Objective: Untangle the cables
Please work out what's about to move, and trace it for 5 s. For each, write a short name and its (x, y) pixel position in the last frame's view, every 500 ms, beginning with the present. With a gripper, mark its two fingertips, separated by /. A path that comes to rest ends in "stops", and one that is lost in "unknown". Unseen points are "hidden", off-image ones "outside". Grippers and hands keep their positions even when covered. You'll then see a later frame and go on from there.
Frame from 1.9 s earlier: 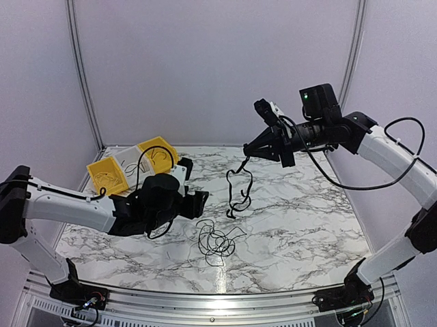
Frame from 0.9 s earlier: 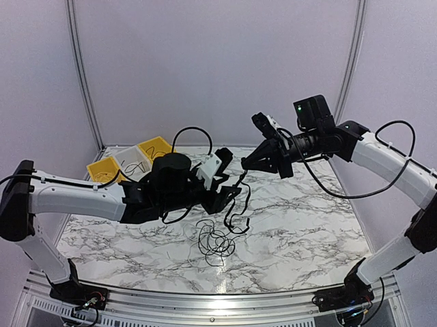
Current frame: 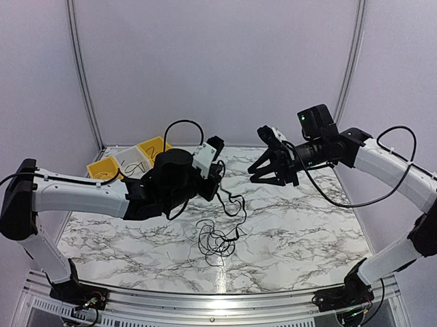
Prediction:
thick black cable: (231, 202) (186, 162) (144, 119) (140, 123) (137, 129) (133, 140) (133, 152) (133, 155) (134, 158) stops
robot's left gripper: (220, 167)/(220, 167) (167, 110)/(167, 110) (138, 80)/(138, 80) (142, 90)/(142, 90) (125, 99)/(125, 99) (118, 111)/(118, 111) (116, 134)/(116, 134) (105, 138)/(105, 138) (112, 149)/(112, 149) (132, 143)/(132, 143) (114, 145)/(114, 145)
robot's right gripper: (251, 179)/(250, 171) (260, 197)/(260, 188) (256, 199)/(256, 191) (250, 207)/(250, 199) (251, 207)/(252, 198) (251, 207)/(252, 198) (251, 209)/(252, 200) (250, 211)/(251, 202) stops

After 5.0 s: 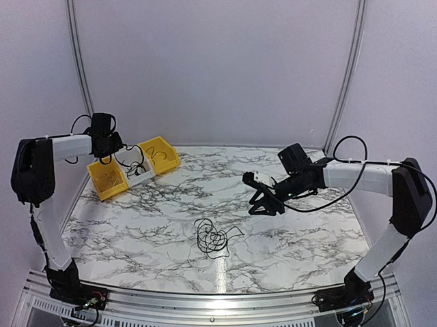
robot's left gripper: (114, 145)/(114, 145) (109, 143)/(109, 143) (125, 149)/(125, 149) (133, 147)/(133, 147) (127, 160)/(130, 158) (122, 152)/(132, 147) (173, 158)/(195, 165) (153, 165)/(179, 173) (165, 170)/(190, 180) (170, 171)/(192, 182) (171, 172)/(193, 183)
robot's right gripper: (250, 213)/(250, 204) (249, 214)/(250, 205) (249, 215)/(250, 206) (249, 217)/(250, 208) (250, 218)/(250, 209) (249, 219)/(250, 210) (249, 219)/(249, 210) (240, 220)/(240, 212) (233, 231)/(232, 223) (235, 234)/(234, 225) (232, 234)/(231, 228)

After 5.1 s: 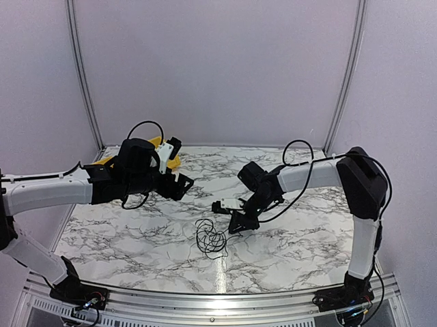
thin black cable: (215, 238) (218, 214) (209, 204) (210, 197) (220, 181) (229, 173) (233, 201) (232, 212) (233, 213) (235, 207) (213, 160)
thin black cable: (211, 241) (212, 240) (196, 232) (191, 231) (193, 232) (194, 233) (195, 230) stops
robot's left gripper: (171, 172)/(192, 183) (181, 173)/(200, 178) (197, 185)/(215, 188) (195, 204)/(213, 204) (194, 215)/(211, 214) (189, 205)/(207, 204) (175, 183)/(192, 182) (192, 180)/(209, 188) (217, 180)/(231, 192) (229, 182)/(229, 182) (201, 120)/(201, 120)
robot's right gripper: (230, 233)/(230, 230) (223, 191)/(223, 190) (217, 183)/(217, 183) (216, 175)/(216, 175) (246, 94)/(246, 93) (242, 143)/(242, 142) (246, 172)/(246, 172) (245, 185)/(245, 185) (246, 185)/(246, 185) (246, 190)/(246, 182) (254, 193)/(256, 176)

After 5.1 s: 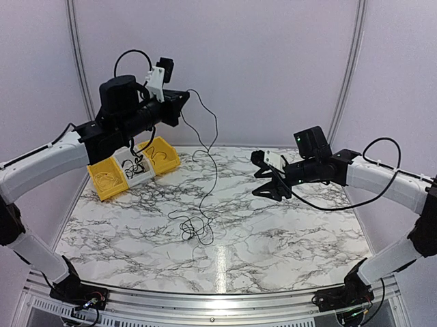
thin black cable: (204, 142) (169, 97) (154, 113) (137, 128) (133, 135) (135, 141) (137, 156) (135, 137) (128, 136) (128, 147) (130, 151)
robot's left gripper: (189, 95)/(189, 95) (149, 71)/(149, 71) (140, 93)/(140, 93) (115, 103)/(115, 103) (109, 118)/(109, 118) (114, 117)/(114, 117) (119, 134)/(119, 134) (109, 107)/(109, 107) (114, 118)/(114, 118) (108, 132)/(108, 132) (111, 144)/(111, 144)
robot's right gripper: (253, 193)/(256, 176) (251, 197)/(254, 181) (249, 202)/(251, 187) (248, 205)/(250, 190) (248, 208)/(249, 194) (248, 210)/(249, 196) (245, 217)/(245, 202) (243, 219)/(244, 204) (244, 219)/(245, 204) (245, 223)/(245, 209) (246, 226)/(246, 212)

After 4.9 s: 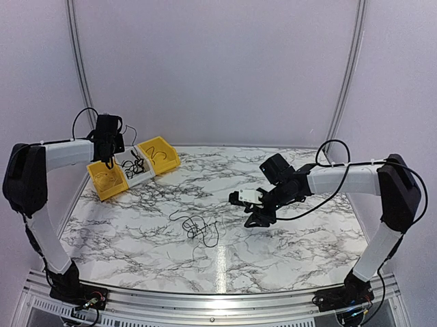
thin black cable: (130, 151) (134, 153) (137, 154) (141, 158) (150, 177) (149, 181) (148, 183) (147, 183) (143, 166) (139, 164) (137, 169)
robot's left gripper: (111, 143)/(111, 143) (120, 147)/(120, 147) (125, 146)/(127, 146) (121, 141)/(129, 139) (142, 141)/(152, 140) (166, 161)/(176, 159) (169, 177)/(177, 175) (170, 174)/(170, 174) (155, 139)/(155, 139) (143, 128)/(143, 128) (140, 153)/(140, 153)

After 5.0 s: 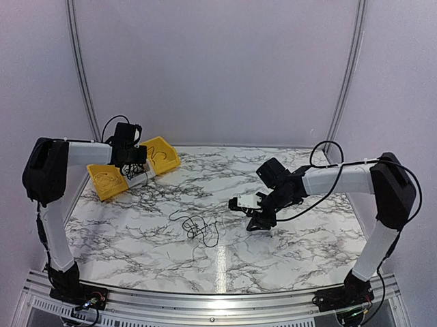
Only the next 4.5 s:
robot's left gripper: (141, 154)/(141, 154) (141, 159)/(141, 159) (127, 138)/(138, 137) (149, 152)/(160, 152) (151, 176)/(162, 176) (148, 176)/(157, 176) (149, 175)/(150, 175) (146, 168)/(146, 168) (131, 152)/(131, 152) (133, 161)/(138, 161)

